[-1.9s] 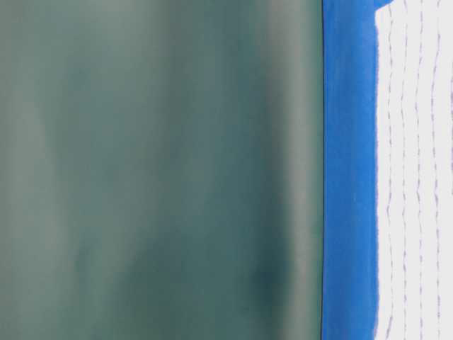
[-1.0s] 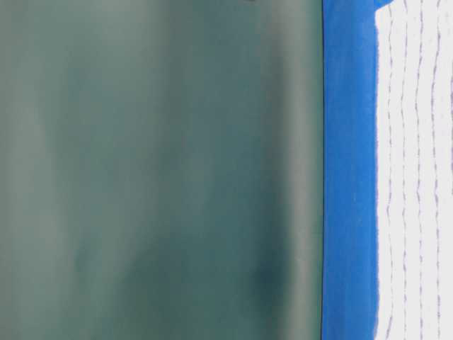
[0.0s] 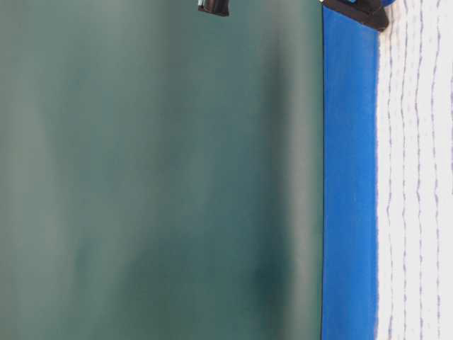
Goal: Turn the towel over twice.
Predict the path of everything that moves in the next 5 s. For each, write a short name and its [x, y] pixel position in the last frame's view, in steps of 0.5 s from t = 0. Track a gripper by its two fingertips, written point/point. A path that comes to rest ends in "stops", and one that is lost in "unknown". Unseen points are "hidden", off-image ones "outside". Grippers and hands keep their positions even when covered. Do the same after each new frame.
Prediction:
white towel with blue stripes: [430, 174] [430, 174] [406, 174] [274, 173] [234, 176] [286, 172] [378, 169] [394, 171] [410, 174] [423, 176] [423, 176]
right gripper: [382, 30]/[388, 24] [379, 29]/[384, 25] [310, 31]/[315, 27] [168, 25]/[172, 21] [125, 16]/[130, 12] [161, 9]/[165, 6] outside outside outside outside outside
left gripper: outside outside [298, 319]/[304, 323] [155, 312]/[160, 316] [120, 323]/[126, 326] [185, 331]/[192, 334] outside outside outside outside outside

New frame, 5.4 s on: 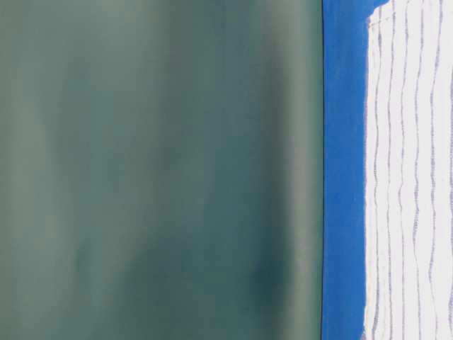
white towel with blue stripes: [423, 176] [423, 176] [423, 176] [423, 176] [423, 176] [423, 176] [422, 176] [377, 178] [283, 185] [241, 189] [308, 178]
right gripper: outside outside outside [291, 13]/[296, 10] [356, 37]/[361, 30] [370, 38]/[375, 31] [367, 35]/[372, 29] [298, 36]/[303, 31] [181, 37]/[186, 32] [135, 33]/[140, 28] [226, 17]/[230, 12]
left gripper: outside outside outside outside [373, 330]/[382, 336] [371, 332]/[379, 337] [366, 333]/[372, 337] [277, 322]/[282, 326] [160, 325]/[165, 328] [127, 330]/[134, 333] [239, 329]/[245, 332]

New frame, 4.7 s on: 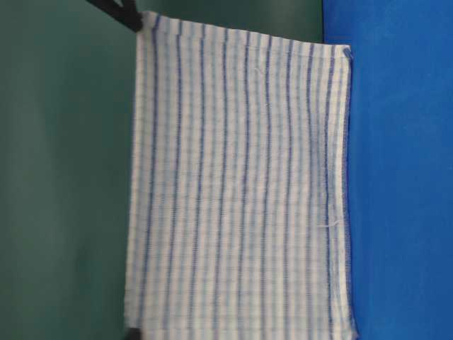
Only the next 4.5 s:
white towel with blue stripes: [241, 189] [341, 178] [410, 176] [423, 174] stops
right gripper: [137, 31]/[142, 26] [226, 17]/[230, 12] outside outside outside outside outside outside outside outside
left gripper: [132, 329]/[139, 331] [239, 329]/[245, 332] outside outside outside outside outside outside outside outside

